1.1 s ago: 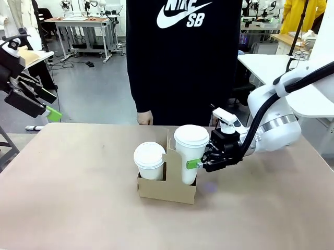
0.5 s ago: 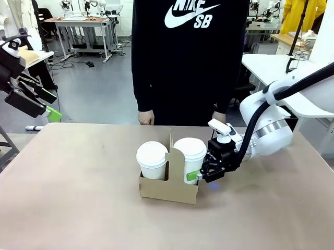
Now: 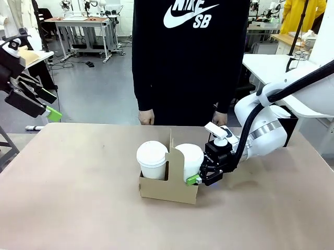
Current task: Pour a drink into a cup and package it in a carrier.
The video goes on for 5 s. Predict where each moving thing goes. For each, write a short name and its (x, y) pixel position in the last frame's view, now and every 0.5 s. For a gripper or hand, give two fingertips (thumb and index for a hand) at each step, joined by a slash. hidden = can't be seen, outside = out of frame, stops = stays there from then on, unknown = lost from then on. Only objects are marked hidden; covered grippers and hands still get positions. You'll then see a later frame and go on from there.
white lidded paper cup: (188, 170) (188, 171) (188, 171) (188, 171) (188, 171) (188, 171) (188, 171) (195, 149) (202, 127) (218, 89) (259, 67)
white lidded paper cup: (153, 166) (154, 165) (154, 165) (154, 165) (154, 165) (154, 165) (154, 165) (166, 147) (178, 129) (208, 94) (276, 71)
brown cardboard cup carrier: (169, 173) (169, 173) (169, 173) (169, 173) (169, 173) (169, 173) (169, 173) (179, 155) (189, 136) (212, 99) (265, 74)
hand on the left: (152, 125)/(148, 128) (153, 125)/(149, 128) (152, 125)/(148, 128) (151, 125)/(147, 128) (152, 125)/(148, 128) (159, 123)/(156, 127) (175, 101)/(174, 106) (186, 97)/(184, 102) (196, 94)/(193, 99) (225, 68)/(220, 73) (273, 47)/(271, 54)
robot's right gripper: (173, 166)/(185, 181) (177, 159)/(191, 176) (199, 146)/(211, 164) (259, 137)/(256, 151) (287, 128)/(273, 137) (281, 132)/(269, 139) stops

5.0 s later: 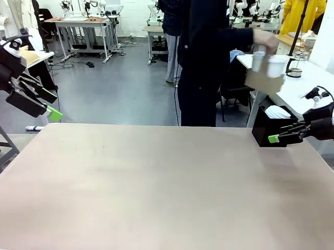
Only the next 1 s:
white lidded paper cup: (259, 67) (294, 66) (300, 67)
brown cardboard cup carrier: (265, 74) (302, 68) (306, 70)
hand on the left: (273, 47)/(271, 54) (316, 48)/(319, 51) (321, 49)/(324, 53)

